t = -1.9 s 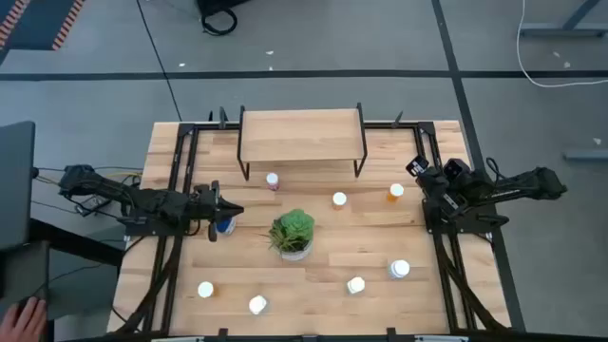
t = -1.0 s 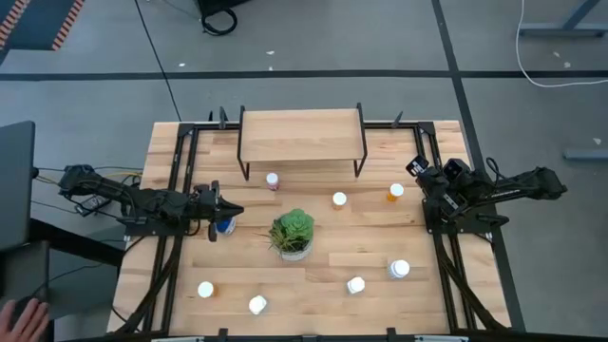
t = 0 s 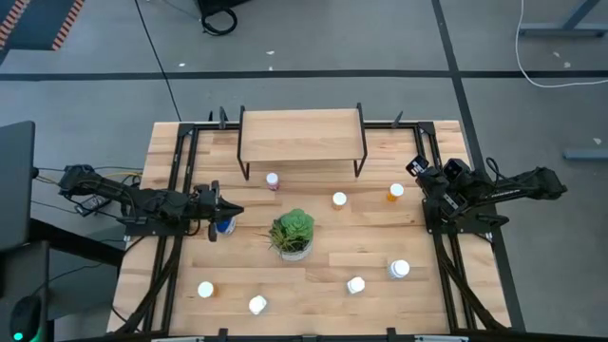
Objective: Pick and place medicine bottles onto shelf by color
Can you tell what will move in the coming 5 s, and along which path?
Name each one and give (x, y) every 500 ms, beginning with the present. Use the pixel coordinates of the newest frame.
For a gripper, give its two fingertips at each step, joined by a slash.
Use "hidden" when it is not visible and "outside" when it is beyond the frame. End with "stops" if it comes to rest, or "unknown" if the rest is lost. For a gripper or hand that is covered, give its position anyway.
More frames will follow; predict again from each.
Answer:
robot's left gripper: (245, 210)/(245, 211) (245, 210)/(245, 211) (244, 204)/(244, 206) (240, 163)/(240, 166) (277, 163)/(278, 164) (287, 155)/(288, 156) (254, 184)/(260, 192) (214, 193)/(224, 202) (213, 196)/(227, 207) (220, 209)/(238, 223) (214, 220)/(230, 232)
robot's right gripper: (418, 175)/(418, 174) (418, 175)/(418, 174) (418, 175)/(418, 174) (420, 169)/(420, 169) (386, 156)/(386, 156) (380, 130)/(380, 130) (339, 152)/(339, 152) (337, 200)/(338, 198) (364, 202)/(368, 193) (365, 198)/(372, 182) (364, 196)/(373, 181)

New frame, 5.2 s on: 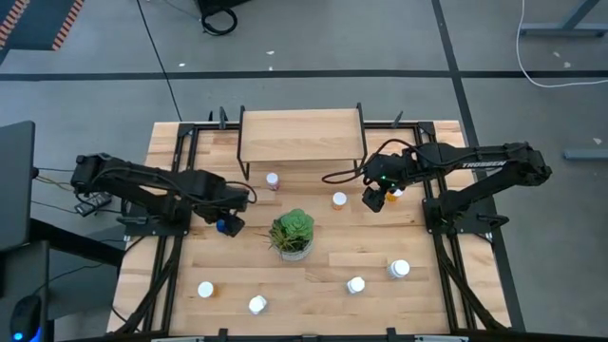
blue-capped medicine bottle: (225, 226) (225, 226) (226, 227) (227, 228) (227, 224) (240, 183) (252, 149) (260, 138) stops
robot's left gripper: (213, 220)/(230, 231) (217, 217)/(234, 228) (218, 219)/(235, 230) (227, 220)/(238, 228) (224, 217)/(234, 225) (243, 163)/(253, 172) (250, 128)/(259, 138) (253, 111)/(260, 118) (262, 116)/(270, 125) (276, 136)/(280, 145) (277, 138)/(282, 143)

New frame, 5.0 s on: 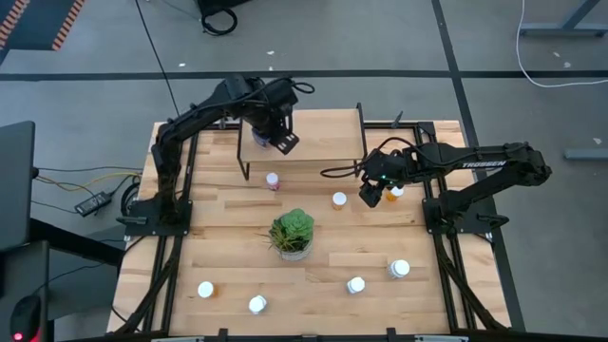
blue-capped medicine bottle: (262, 136) hidden hidden hidden hidden hidden hidden hidden hidden hidden (256, 115)
robot's left gripper: (277, 138)/(282, 143) (251, 156)/(258, 161) (263, 149)/(269, 155) (262, 139)/(268, 144) (265, 130)/(270, 134) (275, 143)/(280, 147) (289, 127)/(293, 132) (279, 132)/(283, 136) (264, 130)/(269, 135) (264, 134)/(269, 138) (281, 115)/(284, 121)

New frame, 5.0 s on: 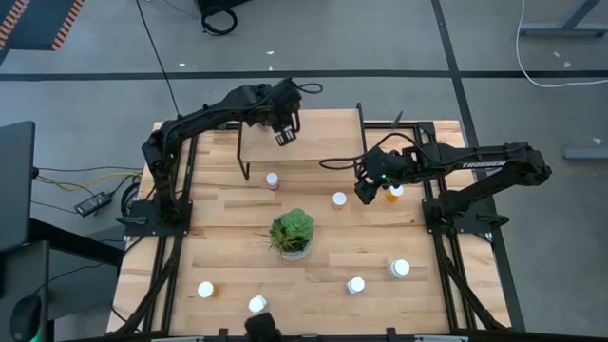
robot's left gripper: (281, 115)/(284, 121) (271, 118)/(274, 124) (264, 118)/(267, 124) (264, 131)/(267, 137) (257, 174)/(264, 187) (234, 210)/(243, 227) (203, 245)/(214, 261) (236, 274)/(242, 293) (210, 275)/(223, 291) (202, 281)/(219, 292) (199, 288)/(216, 297)

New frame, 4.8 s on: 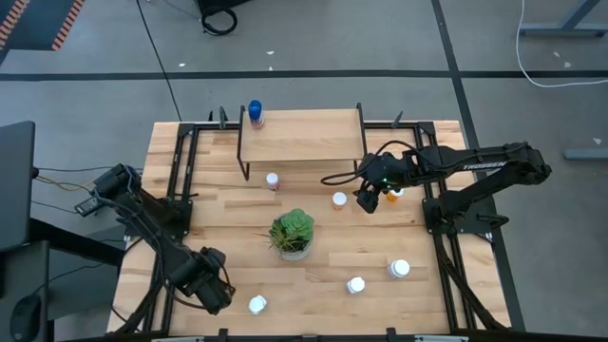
orange pill bottle with white cap: hidden (231, 326) (231, 326) (231, 327) (231, 327) (231, 327) (231, 327) (231, 327) (228, 326) hidden (251, 207)
robot's left gripper: (199, 283)/(216, 293) (199, 285)/(216, 294) (223, 304)/(233, 320) (220, 302)/(211, 325) (226, 313)/(213, 333) (231, 313)/(215, 331) (235, 312)/(219, 331) (234, 315)/(221, 332) (229, 318)/(219, 331) (223, 281)/(215, 295) (239, 217)/(238, 232)
robot's right gripper: (354, 194)/(363, 178) (354, 194)/(364, 179) (354, 197)/(363, 182) (354, 197)/(364, 182) (353, 199)/(366, 190) (353, 203)/(367, 194) (353, 203)/(367, 195) (353, 203)/(367, 195) (353, 203)/(367, 195) (349, 204)/(363, 195) (327, 196)/(335, 184)

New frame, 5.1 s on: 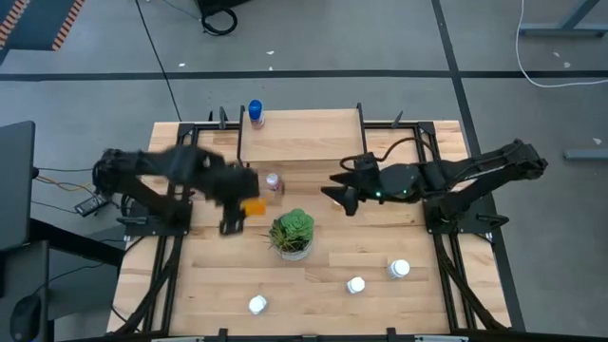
orange pill bottle with white cap: (251, 207) (267, 163) (272, 155) (274, 152) (275, 150) (265, 137) (257, 139) (259, 141) (262, 143) stops
robot's left gripper: (246, 200)/(248, 215) (259, 161)/(262, 176) (269, 147)/(272, 161) (271, 143)/(274, 158) (277, 138)/(280, 153) (263, 128)/(266, 141) (250, 130)/(251, 141) (251, 138)/(250, 148) (252, 129)/(254, 138) (230, 101)/(235, 108) (224, 106)/(229, 112)
robot's right gripper: (321, 189)/(329, 178) (302, 149)/(309, 144) (281, 152)/(290, 147) (283, 145)/(294, 140) (285, 147)/(296, 143) (285, 148)/(296, 143) (284, 149)/(295, 144) (282, 158)/(292, 152) (289, 173)/(299, 164) (291, 144)/(305, 136) (269, 146)/(284, 137)

